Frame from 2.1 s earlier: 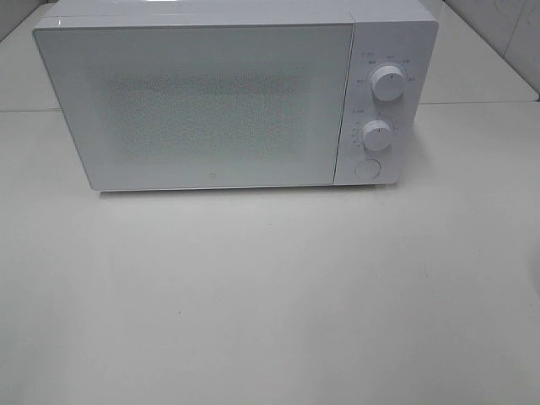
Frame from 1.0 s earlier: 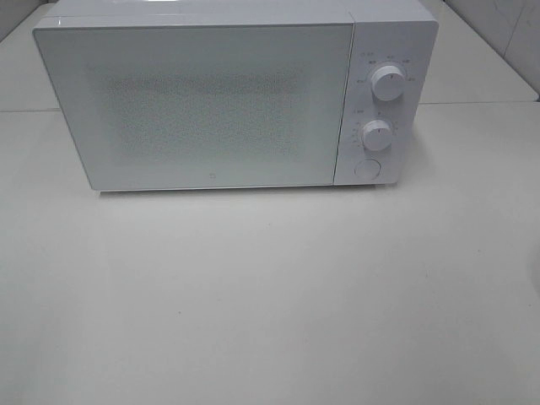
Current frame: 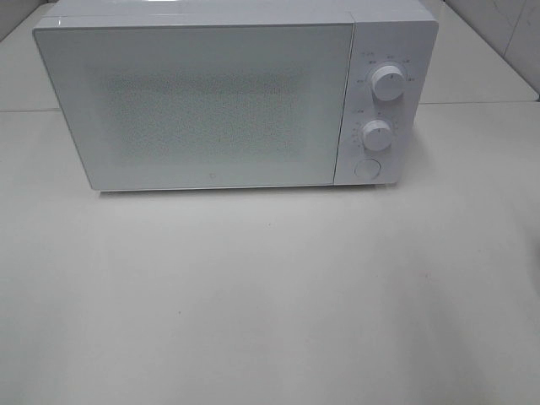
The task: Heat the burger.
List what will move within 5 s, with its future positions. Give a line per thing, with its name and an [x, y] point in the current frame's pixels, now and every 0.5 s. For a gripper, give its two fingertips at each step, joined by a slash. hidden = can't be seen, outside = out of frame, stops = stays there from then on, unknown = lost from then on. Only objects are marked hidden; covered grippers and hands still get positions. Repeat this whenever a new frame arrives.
black robot gripper: outside outside [475, 199]/[489, 154] [465, 205]/[473, 184] [440, 206]/[450, 188] [395, 191]/[398, 185] [378, 187]/[378, 182] [363, 175]/[363, 170] [363, 182]/[363, 177] [363, 177]/[363, 172] [359, 170]/[359, 165]

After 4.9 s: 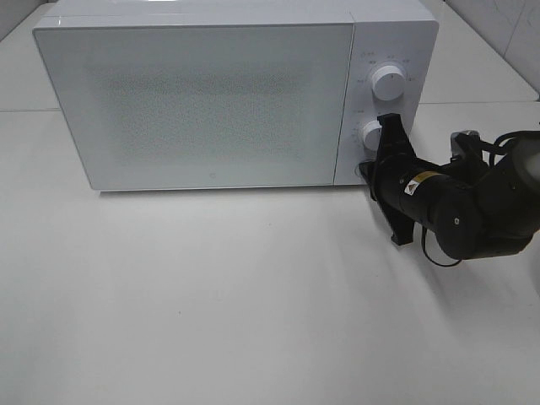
white microwave door: [202, 110] [202, 110] [202, 110] [202, 110] [202, 110] [186, 143] [163, 171] [133, 188] [123, 194] stops
black robot gripper: [359, 170]/[359, 165] [359, 170]/[359, 165] [358, 171]/[358, 166] [358, 171]/[358, 166] [356, 171]/[356, 166] [356, 171]/[356, 166] [358, 171]/[358, 166] [362, 171]/[362, 166] [371, 180]/[371, 174] [384, 183]/[385, 178] [409, 226]/[413, 222]

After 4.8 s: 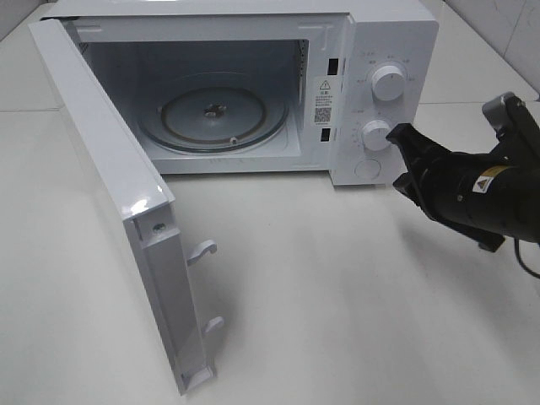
black robot gripper: [394, 186]/[397, 181] [432, 285]/[439, 282] [473, 287]/[480, 275] [514, 289]/[522, 268] [535, 303]/[538, 277] [530, 310]/[538, 283] [538, 294]/[538, 283] [538, 289]/[538, 281] [538, 293]/[538, 285] [531, 300]/[534, 289] [517, 309]/[519, 294]

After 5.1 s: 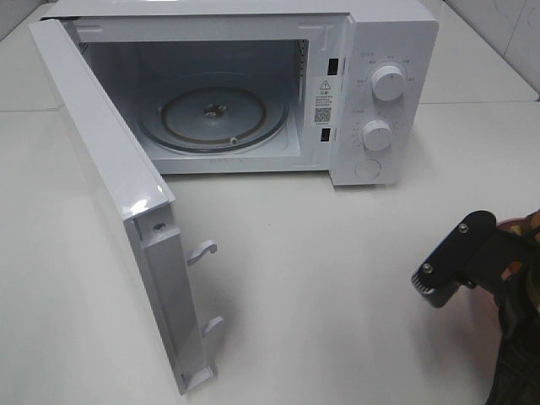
pink plate: [537, 274] [480, 268] [423, 262] [364, 256] [308, 243] [269, 225] [255, 200] [242, 180] [226, 160] [212, 143] [208, 133]
burger: [538, 240] [468, 234] [398, 227] [326, 221] [267, 209] [228, 194] [220, 173] [214, 153] [204, 132] [190, 112] [182, 104]
black robot gripper: [515, 311]/[516, 295] [482, 284]/[481, 267] [449, 257]/[446, 239] [394, 240]/[389, 222] [343, 226]/[336, 208] [303, 202]/[296, 184] [286, 167]/[278, 151] [273, 141]/[267, 125] [259, 120]/[254, 105] [244, 103]/[240, 87] [234, 105]/[230, 91]

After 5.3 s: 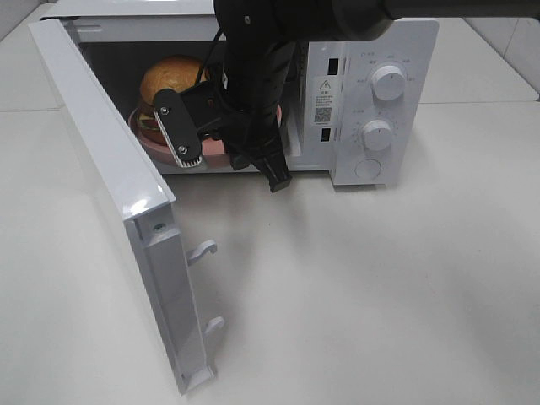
pink plate: [205, 127] [205, 117] [205, 107] [209, 103] [212, 104] [211, 108] [208, 110] stops
burger: [177, 100] [179, 92] [180, 84] [186, 81] [190, 81] [190, 83] [188, 84] stops
black robot gripper: [228, 105]/[224, 93] [226, 103]/[222, 91] [224, 101]/[220, 89] [225, 100]/[222, 89] [227, 101]/[224, 90] [225, 104]/[222, 93] [222, 107]/[219, 94] [221, 117]/[218, 94] [221, 129]/[218, 94] [221, 138]/[218, 94] [219, 136]/[217, 91]

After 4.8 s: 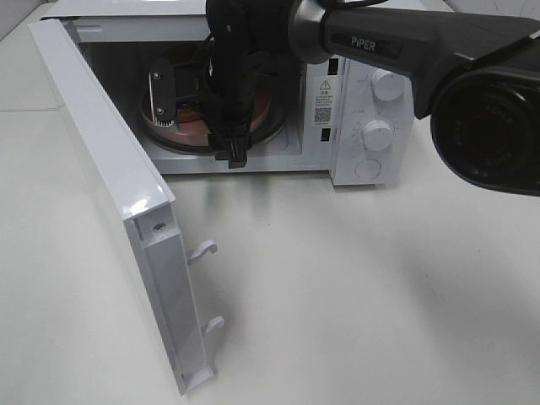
black robot gripper: [221, 139]/[218, 94] [224, 143]/[221, 95] [241, 162]/[237, 113] [276, 186]/[273, 137] [332, 218]/[330, 168] [399, 253]/[400, 208] [444, 260]/[446, 216] outside outside outside outside

